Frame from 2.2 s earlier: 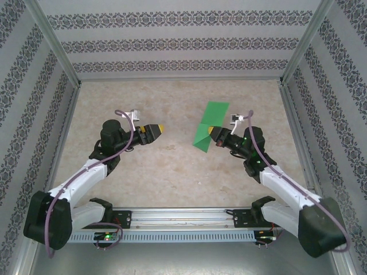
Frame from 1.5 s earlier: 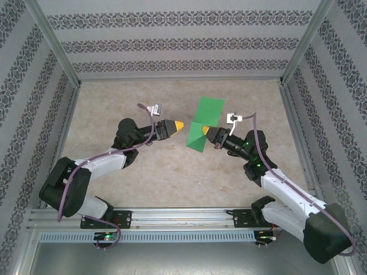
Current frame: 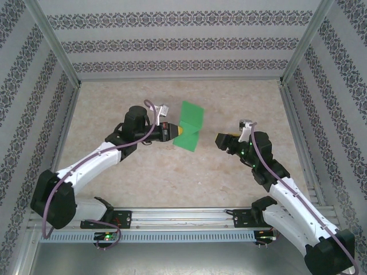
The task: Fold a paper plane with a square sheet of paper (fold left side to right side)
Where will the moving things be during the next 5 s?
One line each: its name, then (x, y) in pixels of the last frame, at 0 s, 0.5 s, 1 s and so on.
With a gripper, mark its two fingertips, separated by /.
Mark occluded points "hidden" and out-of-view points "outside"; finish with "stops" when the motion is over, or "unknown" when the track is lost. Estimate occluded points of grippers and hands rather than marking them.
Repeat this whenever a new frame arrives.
green paper sheet: (189, 126) (167, 133) (167, 143) (174, 154) stops
robot's left gripper: (182, 130)/(182, 130) (163, 139)/(163, 139) (165, 150)/(165, 150) (179, 159)/(185, 160) (183, 150)/(191, 151) (160, 143)/(169, 142) (154, 146)/(162, 145) (153, 147)/(162, 145) (161, 156)/(167, 154) (163, 161)/(169, 160) (165, 163)/(168, 161)
robot's right gripper: (217, 134)/(227, 135) (229, 140)/(248, 144) (234, 143)/(254, 148) (233, 144)/(251, 150) (221, 147)/(236, 153) (190, 161)/(199, 163) (178, 159)/(180, 159) (182, 161)/(182, 161) stops

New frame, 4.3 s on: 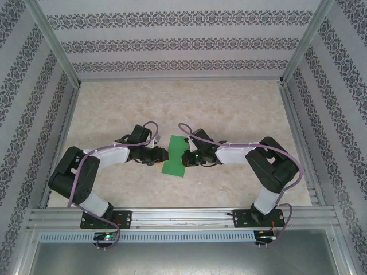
robot's left gripper: (163, 161)/(168, 159) (164, 163)/(168, 161) (166, 162)/(168, 161) (167, 160)/(170, 158) (168, 157)/(172, 155) (169, 157)/(169, 157) (169, 161)/(169, 161) (168, 160)/(168, 160) (169, 159)/(169, 159) (169, 160)/(170, 160) (161, 154)/(167, 150)
robot's right gripper: (183, 162)/(183, 162) (183, 162)/(183, 162) (183, 162)/(183, 162) (183, 162)/(183, 162) (184, 162)/(184, 162) (184, 161)/(184, 161) (182, 166)/(188, 163) (172, 186)/(179, 176) (168, 178)/(174, 169) (171, 169)/(172, 168) (173, 171)/(173, 171)

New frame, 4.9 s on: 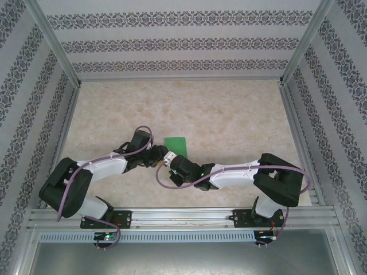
robot's left gripper: (164, 159)/(169, 155) (167, 147)/(169, 146) (173, 147)/(173, 147) (172, 149)/(172, 149) (172, 149)/(172, 149) (172, 149)/(172, 149) (172, 149)/(172, 149) (172, 149)/(172, 149) (172, 149)/(172, 149) (172, 149)/(172, 149) (171, 144)/(173, 144)
robot's right gripper: (172, 170)/(172, 169) (172, 172)/(172, 172) (171, 172)/(171, 172) (174, 168)/(174, 168) (180, 166)/(180, 166) stops

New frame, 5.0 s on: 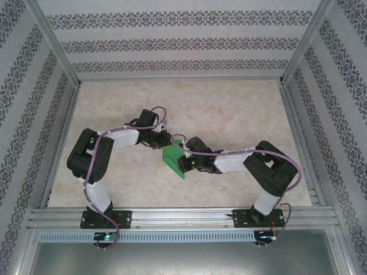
robot's left gripper: (171, 144)/(173, 143) (167, 155)/(167, 155) (173, 160)/(173, 160) (172, 162)/(172, 162) stops
robot's right gripper: (179, 164)/(179, 164) (179, 164)/(179, 164) (179, 163)/(179, 163) (179, 164)/(179, 163) (179, 163)/(180, 163) (179, 161)/(183, 160) (179, 167)/(182, 167) (174, 174)/(176, 174) (175, 175)/(176, 175) (176, 176)/(177, 176) (177, 177)/(178, 177)

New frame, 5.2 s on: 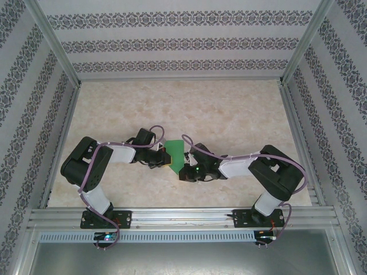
robot's left gripper: (172, 163)/(172, 163) (172, 163)/(172, 163) (172, 163)/(172, 163) (171, 162)/(171, 162) (175, 165)/(175, 165) (175, 166)/(175, 166) (172, 163)/(172, 163) (162, 152)/(162, 152) (172, 164)/(172, 164) stops
robot's right gripper: (179, 179)/(179, 179) (181, 177)/(181, 178) (175, 172)/(175, 172) (176, 173)/(176, 173) (176, 173)/(176, 173) (176, 173)/(176, 173) (176, 173)/(176, 173) (176, 173)/(176, 173) (176, 173)/(176, 173) (176, 174)/(176, 174) (182, 179)/(182, 179)

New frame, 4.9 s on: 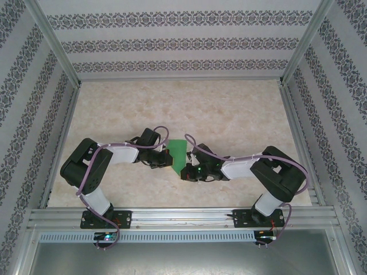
robot's left gripper: (172, 164)/(172, 164) (173, 164)/(173, 164) (168, 152)/(172, 151) (158, 149)/(164, 147) (159, 152)/(165, 149) (164, 149)/(167, 148) (167, 147)/(167, 147) (169, 146)/(169, 146) stops
robot's right gripper: (181, 178)/(181, 178) (191, 180)/(192, 180) (182, 162)/(190, 161) (179, 161)/(182, 161) (183, 160)/(183, 160) (182, 159)/(183, 159) (186, 157)/(190, 156) (200, 153)/(210, 150) (175, 168)/(185, 163) (175, 171)/(183, 166) (178, 169)/(185, 165)

